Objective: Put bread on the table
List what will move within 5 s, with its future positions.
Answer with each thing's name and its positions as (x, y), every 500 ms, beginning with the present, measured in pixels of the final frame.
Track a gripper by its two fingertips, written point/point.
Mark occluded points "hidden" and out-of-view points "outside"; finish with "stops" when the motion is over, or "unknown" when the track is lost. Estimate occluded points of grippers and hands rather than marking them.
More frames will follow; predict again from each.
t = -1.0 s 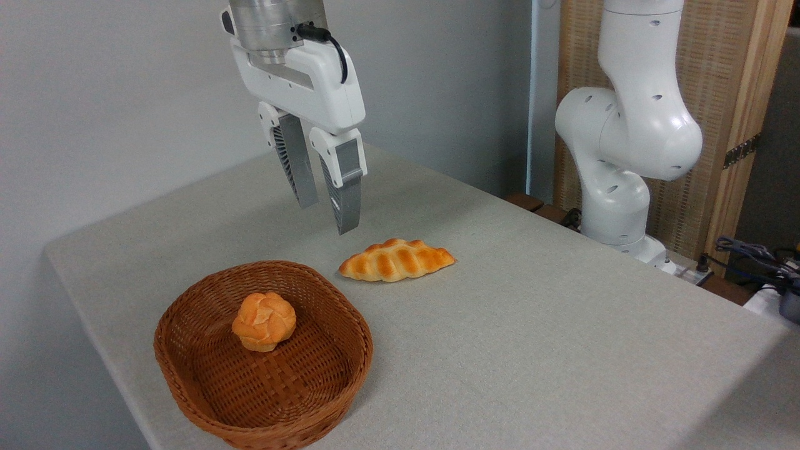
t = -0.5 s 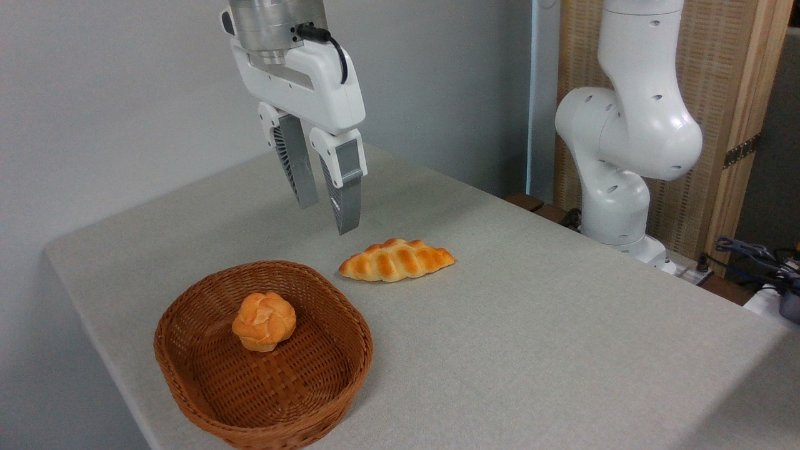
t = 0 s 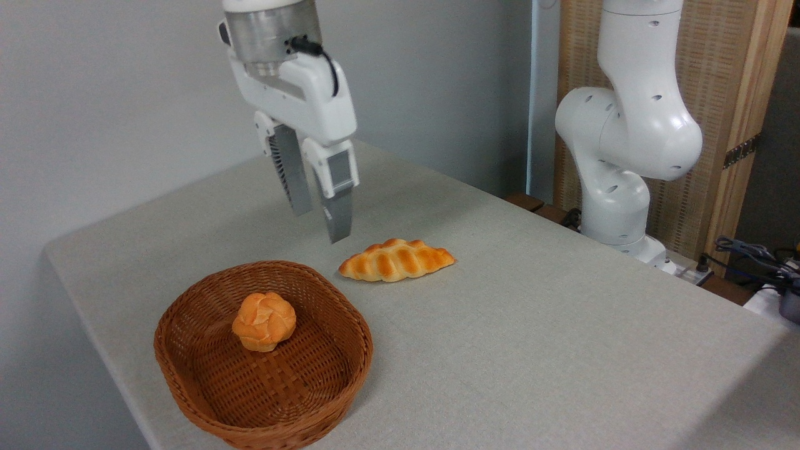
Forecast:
round orange bread roll: (264, 321) (264, 321) (264, 321) (264, 321) (264, 321) (264, 321) (265, 321) (261, 321) (257, 320) (265, 313) (331, 296)
white gripper with grey fingers: (302, 212)/(340, 240) (273, 246)/(307, 277) (249, 273)/(280, 308) (251, 275)/(281, 309) (252, 283)/(281, 317) (254, 293)/(280, 328) (256, 304)/(279, 339) (253, 304)/(273, 333) (250, 304)/(267, 328) (259, 297)/(274, 318) (322, 278)/(339, 300)

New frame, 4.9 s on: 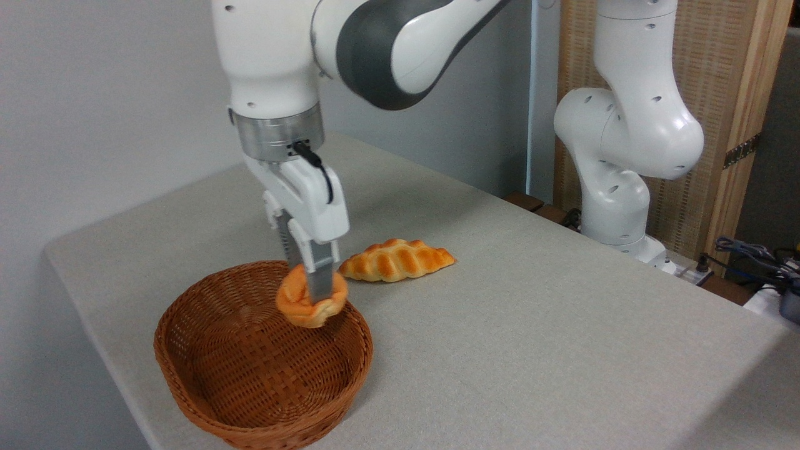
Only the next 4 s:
round orange bread roll: (311, 296) (408, 294) (435, 300) (440, 304) (434, 299) stops
white gripper with grey fingers: (302, 279)/(320, 300) (401, 278)/(416, 299) (426, 285)/(442, 306) (429, 286)/(448, 312) (395, 258)/(421, 297) (333, 224)/(370, 264) (282, 207)/(321, 239) (276, 209)/(317, 240) (279, 215)/(322, 245)

